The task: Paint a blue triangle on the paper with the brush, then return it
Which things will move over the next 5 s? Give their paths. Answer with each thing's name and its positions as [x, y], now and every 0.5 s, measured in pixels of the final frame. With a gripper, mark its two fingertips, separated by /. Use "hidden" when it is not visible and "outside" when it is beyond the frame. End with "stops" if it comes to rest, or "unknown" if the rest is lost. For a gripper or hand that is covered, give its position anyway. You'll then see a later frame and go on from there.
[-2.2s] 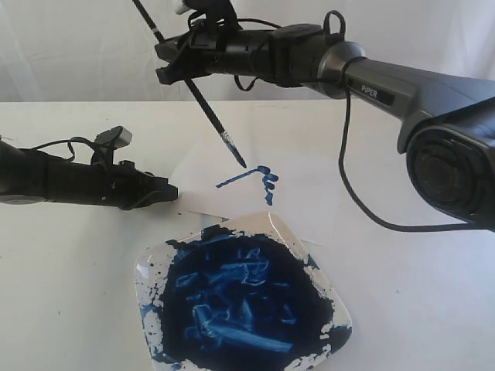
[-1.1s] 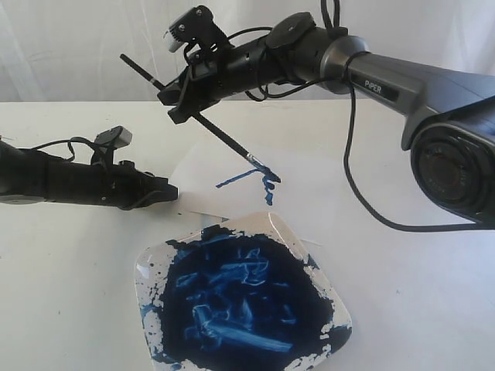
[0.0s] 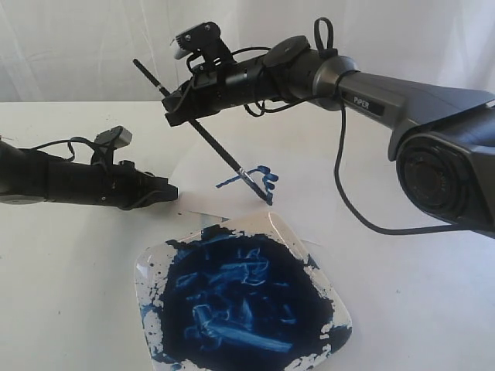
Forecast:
black paintbrush: [203, 131] [193, 124] [190, 119] [201, 128] [202, 132] [200, 134] [199, 131] [196, 129] [189, 132] [186, 132] [179, 127]
right gripper: [166, 107]/[162, 100] [158, 100]/[155, 92] [154, 94]/[151, 86] [162, 104]/[159, 96] [164, 108]/[161, 101] [162, 111]/[159, 104] [162, 108]/[159, 100] [160, 106]/[157, 98] [153, 109]/[151, 101] [150, 109]/[147, 101] [144, 104]/[141, 96]

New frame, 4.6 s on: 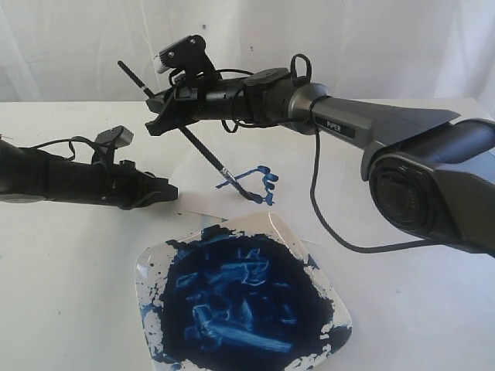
black paintbrush: [186, 131] [178, 126] [173, 119] [170, 117] [166, 113] [168, 112] [173, 112] [177, 112] [170, 100] [183, 104] [196, 108]
right gripper: [149, 108]/[147, 100] [143, 103]/[140, 95] [137, 94]/[134, 86] [133, 92]/[131, 84] [129, 87]/[127, 79] [132, 86]/[130, 79] [137, 87]/[135, 79] [142, 87]/[140, 80] [133, 75]/[130, 67] [140, 71]/[138, 63] [147, 68]/[145, 58]

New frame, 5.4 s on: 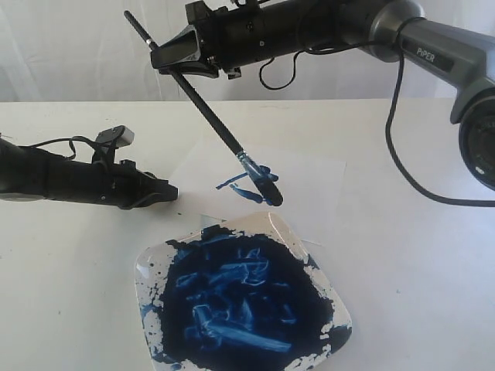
black paintbrush: [206, 111] [189, 115] [164, 119] [154, 135] [174, 150] [216, 165] [250, 196] [266, 220] [269, 225] [250, 233] [230, 246]
right gripper: [153, 65]/[152, 55] [136, 68]/[134, 57] [119, 69]/[118, 59] [120, 83]/[120, 73] [148, 98]/[149, 89] [195, 113]/[196, 105] [227, 143]/[229, 134] [242, 167]/[244, 159] [246, 173]/[247, 165] [239, 169]/[241, 161] [245, 155]/[247, 141]

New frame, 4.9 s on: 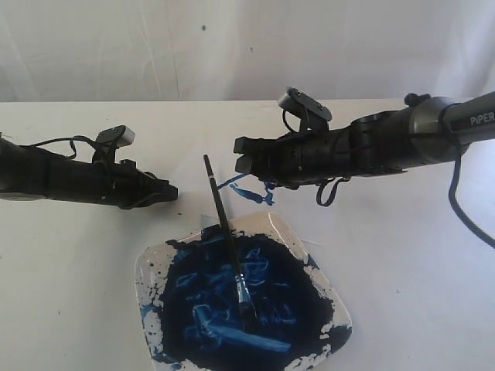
right gripper: [235, 169]/[237, 160] [272, 117]/[274, 87] [299, 62]/[302, 17] outside outside outside outside outside outside outside outside

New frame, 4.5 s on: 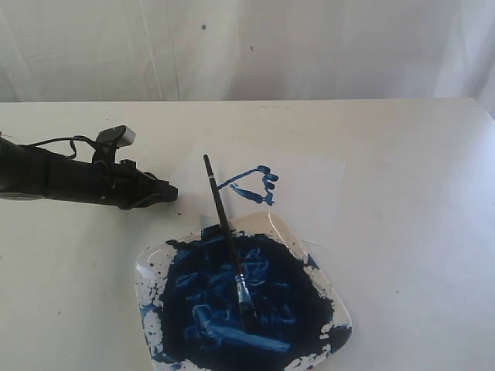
left gripper: [177, 196]/[177, 189] [177, 196]/[177, 189] [177, 196]/[177, 189] [177, 196]/[177, 189] [177, 196]/[177, 189] [177, 196]/[177, 189] [177, 196]/[177, 189] [177, 196]/[177, 189] [177, 196]/[177, 189] [175, 195]/[175, 188] [158, 172]/[159, 165]

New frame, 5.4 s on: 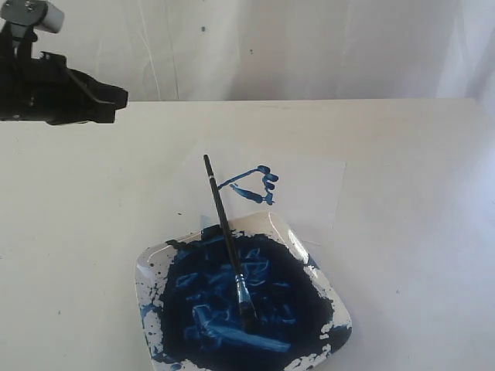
left gripper: [126, 104]/[127, 94] [53, 119]/[53, 105] [36, 113]/[35, 98] [20, 106]/[17, 91] [5, 113]/[3, 97] outside outside outside outside outside outside

